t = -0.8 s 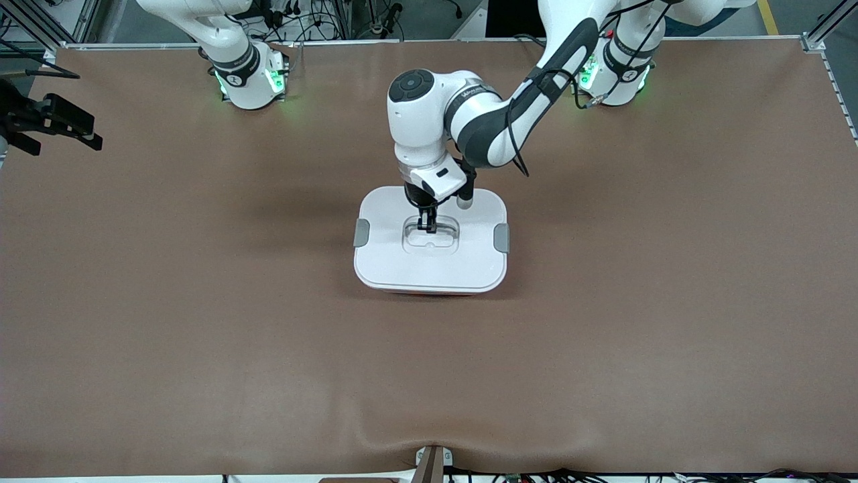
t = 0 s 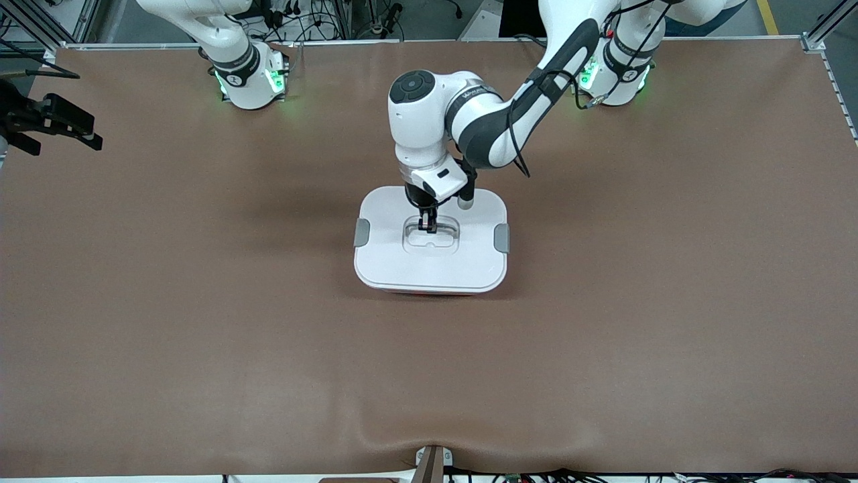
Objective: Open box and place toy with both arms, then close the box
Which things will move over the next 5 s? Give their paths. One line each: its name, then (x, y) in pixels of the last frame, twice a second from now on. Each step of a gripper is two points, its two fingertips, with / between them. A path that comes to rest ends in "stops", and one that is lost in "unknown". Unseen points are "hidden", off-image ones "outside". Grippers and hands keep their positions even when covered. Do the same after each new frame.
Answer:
robot's left gripper: (431, 231)/(431, 229) (432, 232)/(432, 230) (432, 233)/(432, 230) (432, 234)/(433, 227) (430, 241)/(431, 211) (432, 241)/(433, 208) (455, 253)/(456, 216) (488, 257)/(497, 218) (532, 269)/(547, 229) (589, 276)/(609, 236) (675, 258)/(711, 227)

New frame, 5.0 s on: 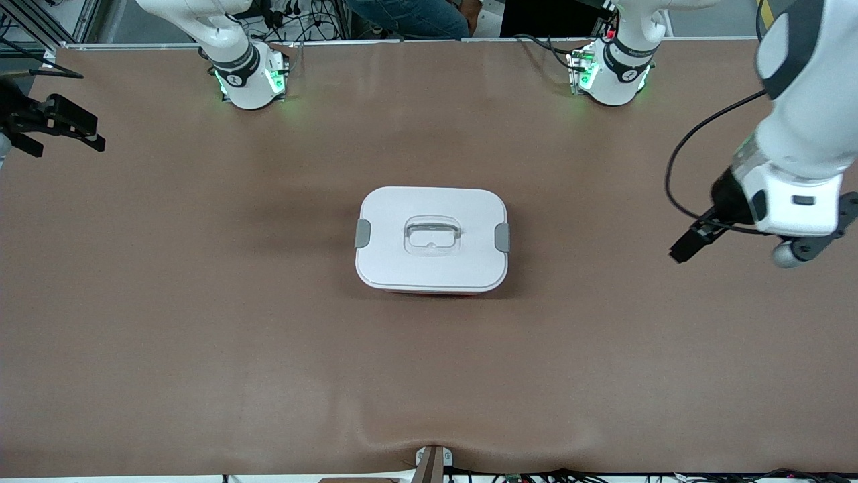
robot's left gripper: (673, 259)/(709, 227) (759, 219)/(804, 198) (774, 158)/(828, 145) (780, 150)/(836, 143) (766, 150)/(824, 149) (744, 150)/(802, 149) (744, 155)/(801, 153) (746, 157)/(802, 155) (758, 170)/(814, 166) stops

